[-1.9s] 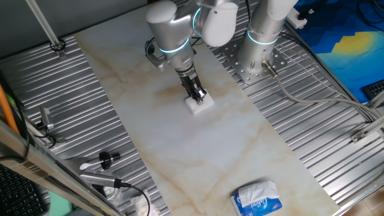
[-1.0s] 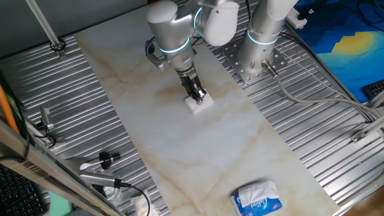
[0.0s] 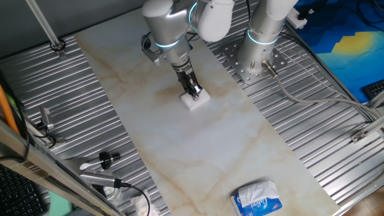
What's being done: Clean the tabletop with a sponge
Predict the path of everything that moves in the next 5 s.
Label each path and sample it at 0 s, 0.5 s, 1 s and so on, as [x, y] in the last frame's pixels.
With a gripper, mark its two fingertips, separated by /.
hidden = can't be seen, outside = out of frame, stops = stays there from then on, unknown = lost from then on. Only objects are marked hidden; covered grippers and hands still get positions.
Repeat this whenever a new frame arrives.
white sponge: [195, 98] [195, 99] [201, 103] [206, 107] [210, 110] [210, 110] [211, 110] [212, 112] [215, 113] [218, 115] [225, 118]
gripper: [196, 99]/[196, 99] [197, 99]/[197, 99] [202, 105]/[202, 105] [209, 109]/[209, 109] [212, 112]/[212, 112] [212, 112]/[212, 112] [212, 111]/[212, 111] [212, 112]/[212, 112] [214, 112]/[213, 112] [220, 116]/[220, 116] [227, 120]/[227, 120]

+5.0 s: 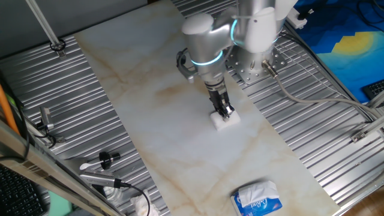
white sponge: [225, 118] [227, 119] [223, 118] [216, 115] [211, 112] [209, 111] [206, 108] [201, 104] [197, 101] [194, 97] [188, 91]
gripper: [227, 120]/[227, 120] [229, 120]/[229, 120] [223, 119]/[223, 119] [218, 114]/[218, 114] [212, 112]/[212, 112] [210, 110]/[210, 110] [209, 109]/[209, 109] [205, 106]/[205, 106] [200, 102]/[200, 102] [195, 98]/[195, 98] [189, 90]/[189, 90]

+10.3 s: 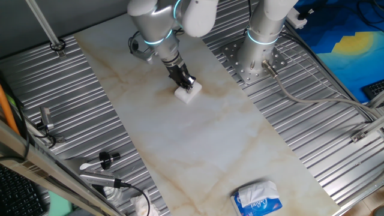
white sponge: [188, 91] [188, 91] [188, 91] [188, 91] [191, 94] [194, 97] [203, 105] [206, 108] [198, 99] [187, 86] [182, 80]
gripper: [190, 91]/[190, 91] [190, 91]/[190, 91] [190, 91]/[190, 91] [190, 91]/[190, 91] [192, 93]/[192, 93] [196, 98]/[195, 98] [202, 103]/[201, 103] [210, 110]/[210, 110] [200, 101]/[200, 101] [187, 84]/[187, 84] [184, 80]/[184, 80]

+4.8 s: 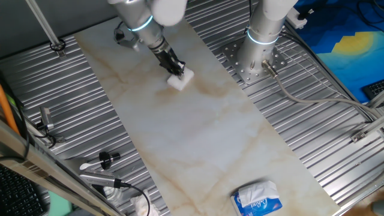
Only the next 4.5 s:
white sponge: [181, 77] [184, 83] [188, 89] [192, 95] [198, 101] [202, 106] [205, 108] stops
gripper: [183, 79]/[183, 79] [186, 84]/[186, 84] [189, 88]/[189, 88] [195, 95]/[195, 95] [201, 102]/[201, 102] [205, 106]/[205, 106] [208, 108]/[208, 108] [208, 108]/[208, 108] [212, 108]/[206, 106] [223, 111]/[208, 104]

